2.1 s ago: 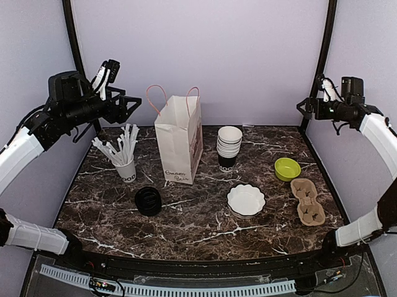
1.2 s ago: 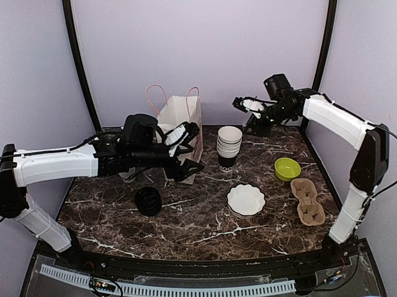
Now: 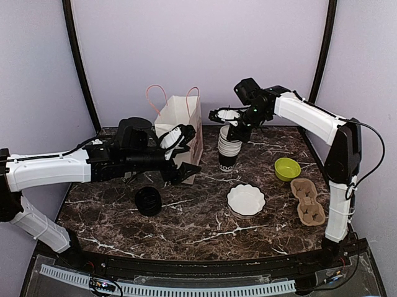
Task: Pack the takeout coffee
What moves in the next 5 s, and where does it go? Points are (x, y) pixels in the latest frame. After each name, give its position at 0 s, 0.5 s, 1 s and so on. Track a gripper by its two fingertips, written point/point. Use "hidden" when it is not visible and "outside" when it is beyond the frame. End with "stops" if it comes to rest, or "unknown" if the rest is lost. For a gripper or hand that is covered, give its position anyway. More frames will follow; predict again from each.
black paper cup: (230, 142) (230, 142) (232, 141) (236, 134) (241, 129) (242, 139) (237, 161) (218, 212) (217, 216) stops
stack of paper cups: (229, 150) (229, 150) (230, 150) (234, 144) (238, 137) stops
robot's left gripper: (190, 150)/(200, 170) (192, 153)/(202, 173) (193, 154)/(203, 175) (194, 157)/(204, 179) (196, 165)/(205, 186) (197, 164)/(206, 185) (162, 125)/(181, 146) (156, 126)/(175, 145) (154, 130)/(171, 147) (147, 176)/(158, 184) (146, 188)/(159, 194)
robot's right gripper: (228, 139)/(229, 138) (228, 141)/(229, 138) (229, 141)/(229, 141) (250, 117)/(250, 117) (240, 124)/(240, 124) (248, 108)/(248, 108) (237, 170)/(237, 170) (216, 214)/(216, 214) (220, 223)/(216, 213) (240, 177)/(240, 170) (249, 189)/(249, 188)

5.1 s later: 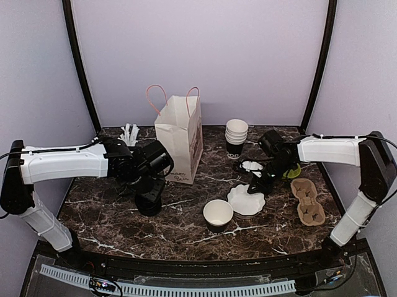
black plastic lid: (148, 198) (148, 198) (148, 198) (148, 198) (148, 198) (148, 198) (148, 197) (148, 197) (148, 196) (148, 193) (166, 161)
white scalloped bowl: (246, 201) (253, 190) (260, 182) stops
robot's left gripper: (146, 188)/(160, 194) (145, 187)/(159, 194) (146, 190)/(159, 196) (151, 201)/(159, 205) (152, 199)/(163, 204) (133, 178)/(147, 183) (130, 185)/(142, 190) (133, 188)/(142, 192) (135, 191)/(140, 193) (137, 191)/(139, 192) (153, 160)/(155, 160)
robot's right gripper: (249, 192)/(249, 191) (254, 186)/(255, 186) (257, 171)/(258, 171) (255, 167)/(255, 166) (254, 169)/(255, 168) (255, 172)/(255, 170) (255, 172)/(255, 171) (255, 174)/(255, 172) (255, 175)/(255, 173) (255, 175)/(255, 174) (252, 154)/(253, 149)

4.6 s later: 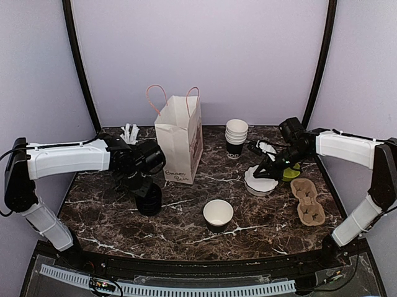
black plastic lid: (148, 193) (169, 156) (187, 127) (195, 116) (198, 118) (200, 123) (209, 154) (220, 193) (219, 206) (217, 211) (216, 212)
robot's left gripper: (137, 190)/(139, 190) (157, 154)/(159, 154) (179, 121)/(181, 121) (188, 111)/(189, 112) (192, 115)/(193, 116) (187, 114)/(198, 120) (159, 118)/(176, 130) (148, 131)/(165, 143) stops
robot's right gripper: (255, 176)/(255, 174) (250, 147)/(251, 140) (214, 130)/(212, 131) (213, 114)/(202, 124) (206, 116)/(196, 127) (206, 119)/(197, 127) (206, 140)/(208, 133) (225, 202)/(221, 185) (226, 215)/(221, 197) (223, 219)/(218, 201) (222, 221)/(215, 198)

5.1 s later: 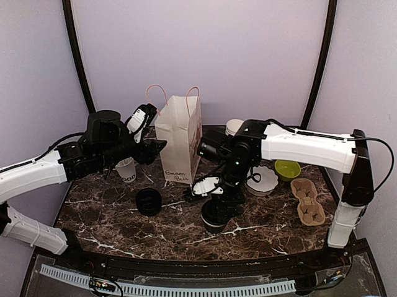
robot's left gripper: (149, 130)/(166, 143) (158, 144)/(171, 150) (187, 199)/(197, 200) (195, 210)/(202, 209) (197, 213)/(203, 212) (196, 211)/(203, 211) (197, 211)/(203, 211) (197, 211)/(202, 211) (194, 202)/(201, 203) (184, 202)/(197, 204) (187, 221)/(198, 228)
robot's right gripper: (221, 222)/(215, 199) (232, 194)/(230, 172) (239, 206)/(241, 200) (234, 208)/(235, 205) (231, 208)/(233, 206) (231, 209)/(232, 208) (230, 209)/(232, 209) (229, 208)/(231, 208) (228, 207)/(230, 205) (231, 202)/(232, 199) (231, 202)/(232, 197)

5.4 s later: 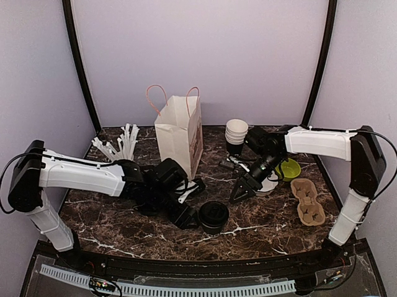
robot's left gripper: (187, 217)/(199, 226) (187, 203)/(199, 211) (181, 202)/(193, 209) (184, 196)/(195, 196) (191, 201)/(199, 200) (193, 206)/(200, 205) (193, 207)/(200, 207) (193, 208)/(199, 208) (189, 200)/(199, 203) (184, 213)/(195, 217) (191, 217)/(202, 223)
robot's right gripper: (231, 202)/(232, 197) (233, 203)/(234, 198) (234, 202)/(235, 197) (233, 205)/(234, 204) (231, 206)/(232, 206) (229, 207)/(230, 207) (228, 208)/(230, 209) (228, 209)/(230, 210) (229, 207)/(231, 206) (230, 202)/(231, 200) (230, 203)/(230, 201)

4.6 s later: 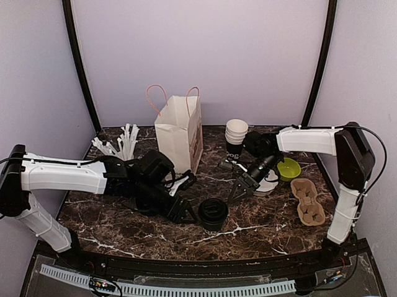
robot's left gripper: (185, 217)/(196, 221) (193, 215)/(204, 220) (188, 205)/(199, 210) (181, 206)/(192, 211) (178, 201)/(189, 202) (189, 207)/(198, 207) (189, 207)/(196, 207) (189, 208)/(196, 208) (190, 195)/(199, 196) (173, 130)/(186, 146) (142, 124)/(165, 143)
robot's right gripper: (230, 202)/(231, 200) (231, 206)/(231, 204) (234, 209)/(233, 206) (234, 210)/(233, 206) (230, 198)/(231, 196) (227, 199)/(228, 198) (224, 201)/(225, 201) (223, 203)/(226, 203) (225, 198)/(227, 194) (232, 150)/(238, 132) (219, 202)/(214, 178)

